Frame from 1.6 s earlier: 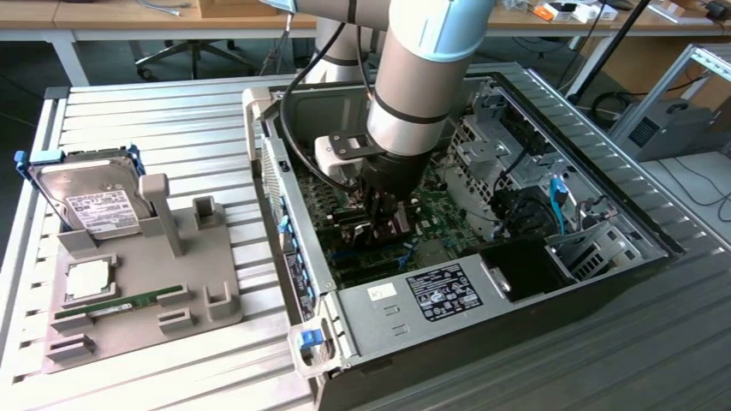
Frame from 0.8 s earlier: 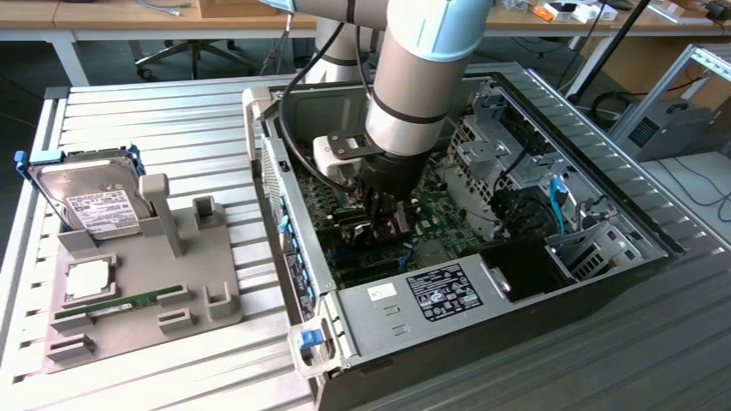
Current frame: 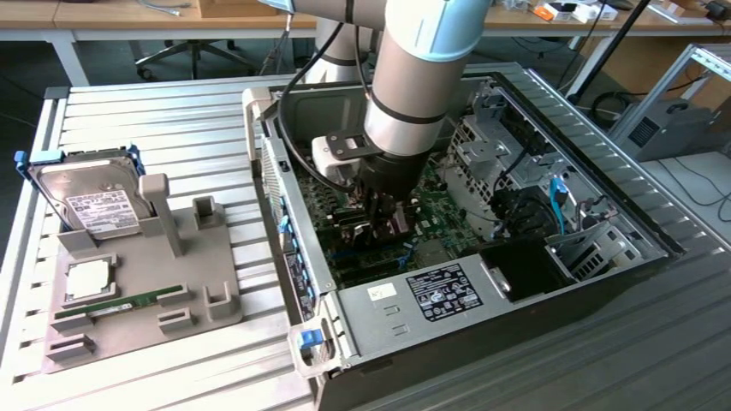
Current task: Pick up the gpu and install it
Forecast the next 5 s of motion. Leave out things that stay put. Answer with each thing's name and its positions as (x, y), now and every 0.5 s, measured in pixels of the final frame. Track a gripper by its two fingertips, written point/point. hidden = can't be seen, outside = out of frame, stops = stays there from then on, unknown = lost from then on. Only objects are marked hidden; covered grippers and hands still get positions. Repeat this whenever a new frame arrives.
gripper: (367, 228)/(371, 238) (367, 228)/(371, 238) (367, 228)/(371, 238) (367, 229)/(371, 238) (367, 229)/(371, 238) (367, 229)/(371, 238) (367, 229)/(371, 238) (366, 228)/(371, 239) (365, 224)/(373, 242) (366, 218)/(374, 236) (369, 205)/(378, 223)

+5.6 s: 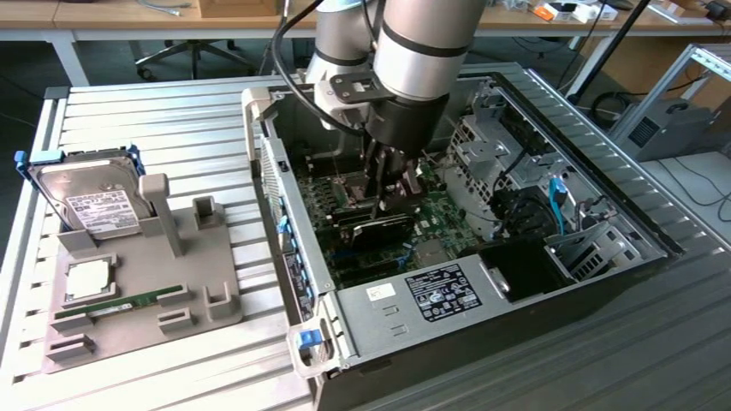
gripper: (372, 193)/(380, 212) (372, 193)/(380, 212) (372, 193)/(380, 212) (373, 196)/(379, 209) (376, 202)/(376, 202) (373, 203)/(373, 203) (367, 204)/(367, 204) (364, 208)/(365, 209) (362, 214)/(363, 215) stops

